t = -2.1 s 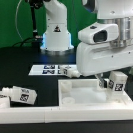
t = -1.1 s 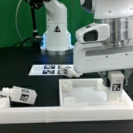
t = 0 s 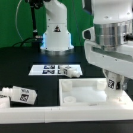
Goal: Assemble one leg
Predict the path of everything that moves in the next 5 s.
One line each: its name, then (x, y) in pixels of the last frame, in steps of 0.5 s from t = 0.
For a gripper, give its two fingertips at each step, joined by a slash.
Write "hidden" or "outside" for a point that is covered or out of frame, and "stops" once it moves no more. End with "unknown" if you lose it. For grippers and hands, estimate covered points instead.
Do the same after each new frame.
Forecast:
gripper: (113, 85)/(121, 88) (110, 83)/(131, 87) (105, 82)/(132, 81) (103, 85)/(126, 80) (109, 84)/(119, 81) (109, 82)/(120, 82) (109, 82)/(120, 84) (112, 81)/(120, 84) (106, 81)/(126, 85) (102, 83)/(129, 82) (103, 85)/(125, 81)

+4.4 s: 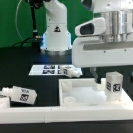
gripper: (102, 83)/(130, 82) (103, 85)/(125, 81) (109, 84)/(120, 83) (108, 82)/(120, 83) (108, 83)/(117, 86) (102, 81)/(127, 84) (100, 83)/(127, 82) (110, 86)/(132, 82) (111, 84)/(123, 83) (111, 83)/(122, 85) (113, 84)/(121, 88)

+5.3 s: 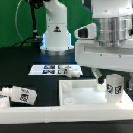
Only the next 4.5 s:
white table leg with markers: (114, 90) (114, 90) (114, 90) (110, 90) (114, 90) (114, 90) (115, 90) (115, 90) (113, 90) (113, 90)
white square tabletop: (95, 95) (95, 95) (95, 95) (92, 94) (95, 95) (95, 95) (95, 94) (95, 93) (94, 95) (94, 95)
gripper: (107, 84)/(125, 87) (101, 86)/(128, 85) (99, 89)/(122, 84) (106, 87)/(116, 86) (110, 86)/(121, 87) (110, 85)/(119, 88) (113, 84)/(117, 89) (116, 84)/(116, 88) (117, 81)/(117, 89) (121, 66)/(124, 73)

